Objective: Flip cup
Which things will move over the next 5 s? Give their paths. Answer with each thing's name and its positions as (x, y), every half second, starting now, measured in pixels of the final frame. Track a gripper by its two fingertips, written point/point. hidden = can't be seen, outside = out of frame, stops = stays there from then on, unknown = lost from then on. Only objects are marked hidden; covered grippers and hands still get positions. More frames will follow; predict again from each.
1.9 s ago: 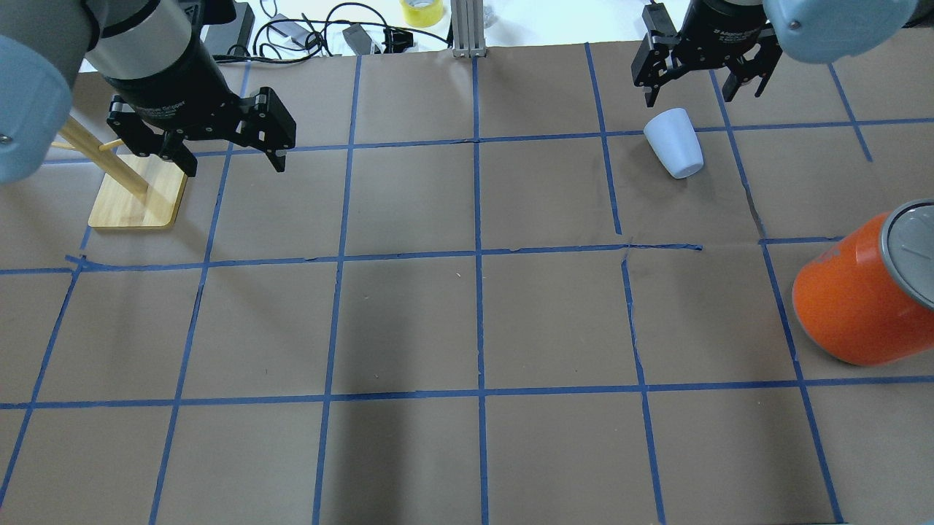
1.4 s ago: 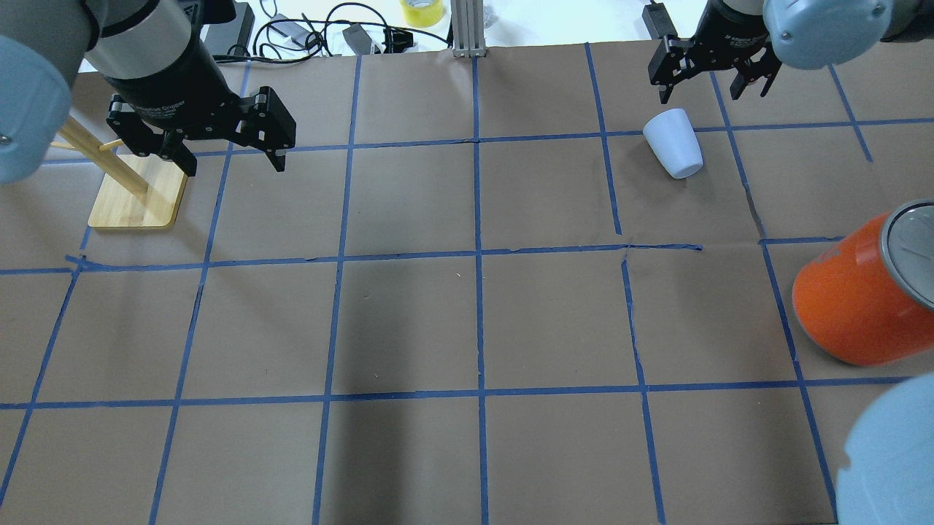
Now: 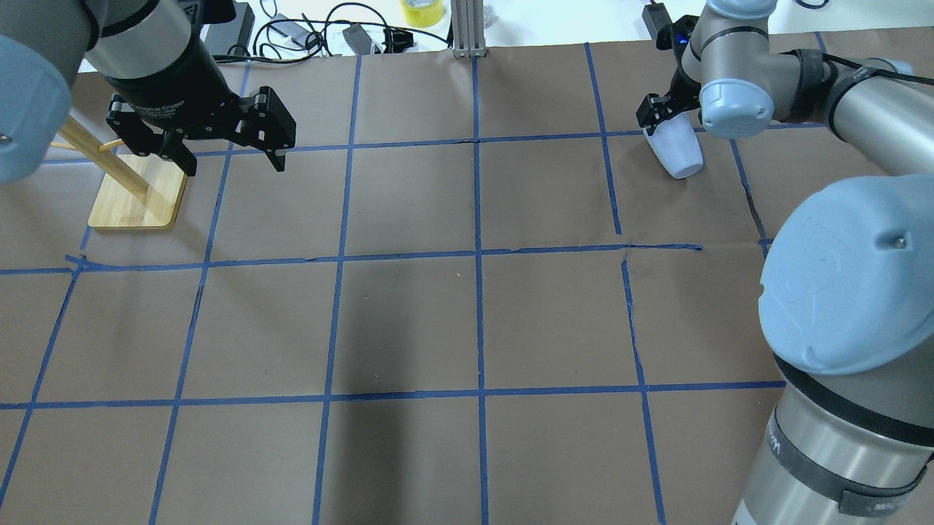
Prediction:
pale blue cup: (674, 143) (674, 143) (674, 143) (674, 144) (676, 144) (662, 144) (614, 150) (534, 173) (482, 193) (457, 214) (444, 228)
robot's right gripper: (651, 130)/(699, 120) (649, 135)/(696, 124) (647, 139)/(693, 128) (650, 139)/(686, 131) (661, 137)/(676, 134) (650, 137)/(664, 134) (595, 142)/(608, 136) (508, 173)/(518, 163) (454, 198)/(459, 184) (434, 227)/(436, 213) (423, 236)/(424, 222)

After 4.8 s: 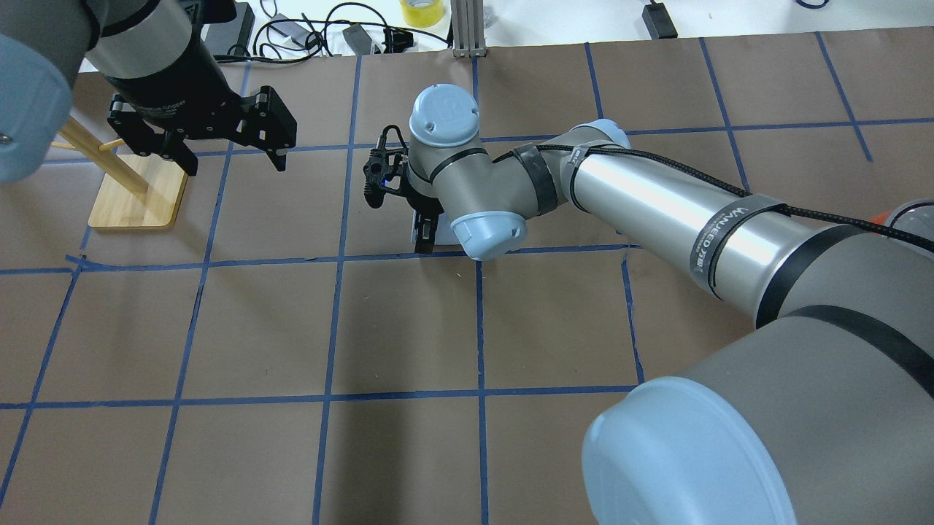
pale blue cup: (445, 227) (442, 229) (441, 228) (440, 228) (439, 227) (439, 227) (439, 227) (439, 227) (435, 225) (415, 207) (364, 160)
robot's left gripper: (199, 169)/(280, 164) (199, 169)/(279, 164) (201, 169)/(281, 164) (200, 166)/(280, 160) (196, 169)/(274, 162) (261, 178)/(320, 164) (338, 207)/(382, 190) (394, 210)/(426, 186) (419, 210)/(436, 194) (418, 185)/(421, 182) (373, 126)/(375, 124)
robot's right gripper: (423, 234)/(424, 220) (424, 236)/(425, 222) (424, 237)/(425, 221) (424, 247)/(427, 201) (440, 218)/(445, 170) (502, 179)/(516, 131) (562, 155)/(596, 112) (595, 141)/(648, 102) (649, 151)/(712, 118) (661, 130)/(732, 104) (659, 122)/(737, 110)

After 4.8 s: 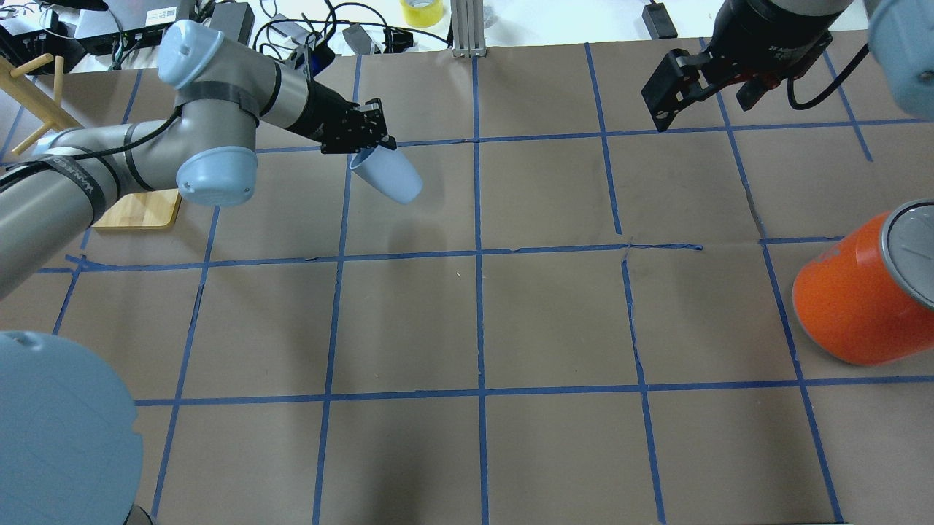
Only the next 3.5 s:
pale blue cup: (387, 172) (319, 138) (280, 147) (276, 162) (270, 170) stops
robot's left gripper: (391, 147)/(394, 145) (330, 111)/(333, 110) (296, 129)/(299, 129) (291, 147)/(294, 147) (284, 151)/(287, 152) (286, 155)/(289, 155) (266, 149)/(303, 156) (238, 142)/(295, 150)
robot's right gripper: (660, 123)/(736, 105) (658, 119)/(739, 114) stops

